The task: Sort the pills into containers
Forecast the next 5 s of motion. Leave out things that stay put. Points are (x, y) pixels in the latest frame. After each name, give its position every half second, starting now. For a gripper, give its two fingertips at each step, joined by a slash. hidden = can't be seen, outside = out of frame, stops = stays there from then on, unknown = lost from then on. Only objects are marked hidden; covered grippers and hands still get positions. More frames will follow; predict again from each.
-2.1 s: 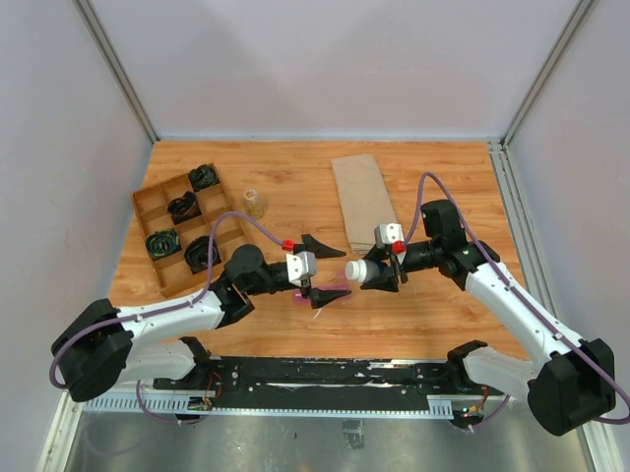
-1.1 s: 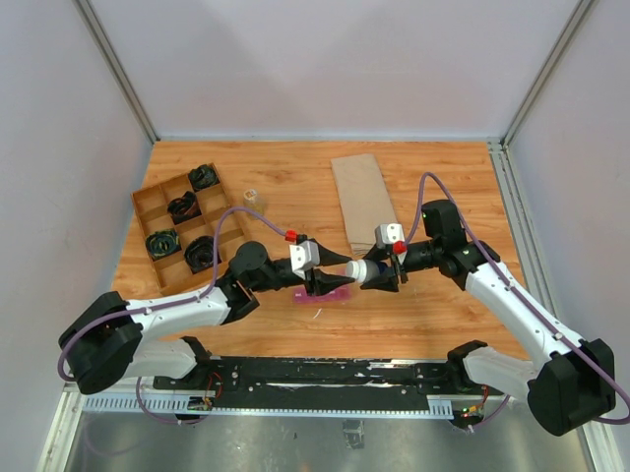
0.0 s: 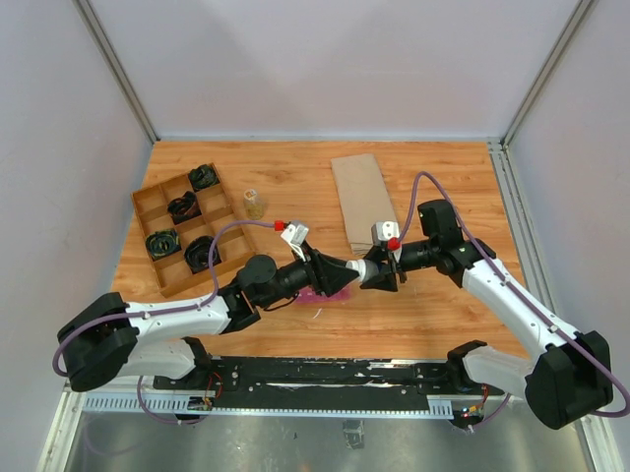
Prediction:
robot's left gripper: (347, 263)/(358, 271) (336, 265)/(354, 285) (322, 270)/(333, 308) (343, 253)/(349, 290) (348, 261)/(352, 289) (350, 263)/(353, 287) (352, 265)/(354, 282) (352, 266)/(355, 282) (352, 265)/(357, 275) (353, 259)/(361, 260) (344, 256)/(364, 256)

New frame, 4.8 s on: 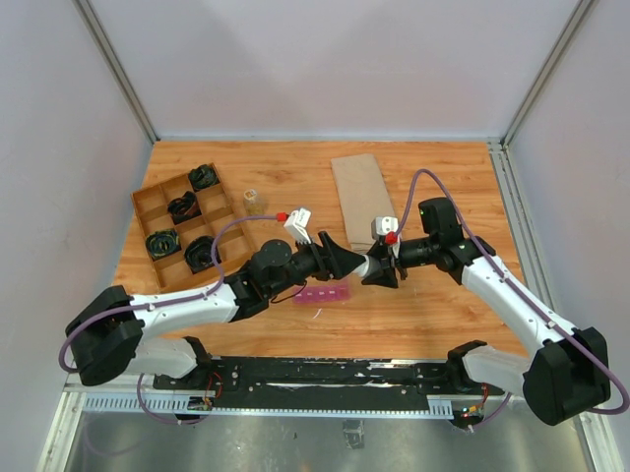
robot's left gripper: (348, 256)/(364, 256) (333, 260)/(354, 267) (325, 265)/(335, 304) (347, 250)/(352, 286) (352, 254)/(356, 280) (354, 259)/(356, 276) (353, 261)/(360, 273) (346, 257)/(354, 263) (331, 244)/(341, 246) (287, 216)/(300, 215) (279, 218)/(300, 217)

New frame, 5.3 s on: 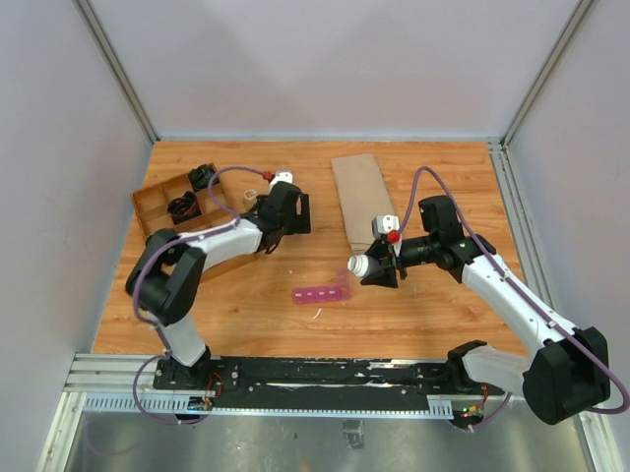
white pill bottle with blue label: (367, 266) (372, 254) (376, 246) (377, 245) (378, 245) (378, 246) (377, 248) (377, 250) (367, 270) (368, 287) (376, 301)
robot's left gripper: (275, 222)/(304, 221) (303, 233)/(321, 239) (317, 252)/(324, 268) (322, 250)/(335, 262) (338, 241)/(356, 247) (360, 241)/(379, 242) (368, 241)/(385, 240) (372, 240)/(385, 240) (358, 252)/(373, 259) (381, 297)/(387, 318) (386, 306)/(389, 326)
robot's right gripper: (361, 280)/(360, 261) (363, 268)/(364, 249) (367, 258)/(370, 241) (367, 257)/(370, 240) (367, 257)/(370, 240) (367, 258)/(370, 240) (367, 258)/(370, 241) (368, 264)/(371, 239) (386, 273)/(390, 231) (407, 246)/(429, 216) (405, 242)/(427, 215)

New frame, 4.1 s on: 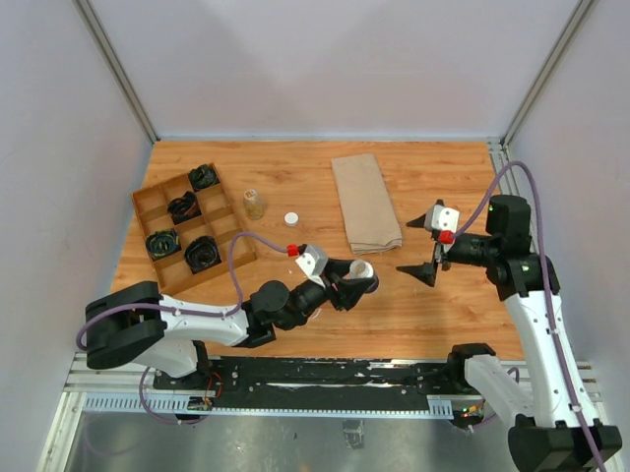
white pill bottle with blue label: (363, 277) (370, 291) (377, 305) (382, 314) (382, 314) (382, 314) (382, 314) (381, 314) (372, 292) (362, 282) (358, 280)
robot's left gripper: (361, 263)/(374, 277) (386, 302)/(390, 323) (385, 303)/(390, 324) (366, 297)/(376, 331) (337, 306)/(349, 340) (317, 290)/(336, 322) (317, 290)/(336, 321) (317, 287)/(335, 319) (322, 289)/(337, 330) (343, 276)/(362, 313) (344, 267)/(366, 299)
robot's right gripper: (397, 266)/(406, 225) (407, 243)/(430, 214) (404, 243)/(426, 216) (400, 255)/(416, 222) (393, 307)/(389, 266) (390, 326)/(376, 290) (387, 324)/(376, 295) (385, 321)/(378, 303) (374, 300)/(370, 279) (364, 286)/(362, 267) (361, 283)/(360, 267)

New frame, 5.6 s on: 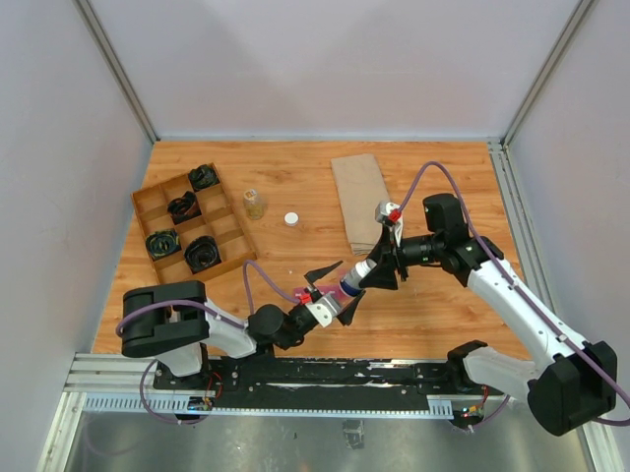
white pill bottle with blue label: (356, 277) (355, 277) (353, 278) (353, 277) (346, 280) (334, 281) (350, 277) (358, 274) stops
robot's left gripper: (344, 262)/(366, 290) (349, 265)/(367, 288) (347, 265)/(366, 287) (349, 267)/(364, 284) (341, 269)/(354, 287) (333, 277)/(340, 298) (354, 266)/(363, 286) (358, 268)/(367, 287) stops
robot's right gripper: (360, 282)/(361, 266) (358, 282)/(360, 266) (356, 284)/(358, 267) (355, 282)/(358, 265) (371, 288)/(372, 254) (379, 284)/(379, 248) (359, 290)/(357, 256) (353, 282)/(353, 261) stops

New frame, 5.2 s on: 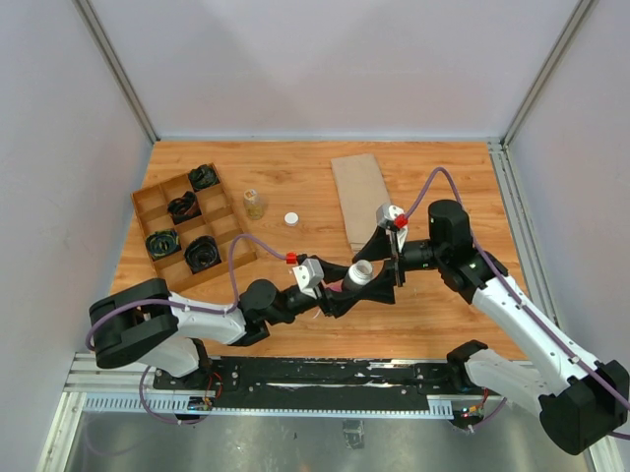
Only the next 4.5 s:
white pill bottle with blue label: (356, 278) (349, 281) (357, 286) (357, 286) (355, 287) (355, 288) (343, 271) (330, 254) (317, 236) (324, 287)
robot's left gripper: (359, 271)/(369, 290) (353, 275)/(361, 294) (362, 281)/(369, 300) (362, 281)/(369, 300) (359, 282)/(366, 302) (359, 282)/(366, 301) (337, 251)/(341, 267) (282, 173)/(297, 190) (318, 228)/(328, 246) (323, 286)/(328, 306)
robot's right gripper: (353, 294)/(352, 261) (366, 295)/(361, 260) (360, 294)/(357, 263) (356, 293)/(355, 272) (356, 292)/(354, 274) (361, 303)/(355, 269) (380, 274)/(386, 239) (382, 263)/(395, 232) stops

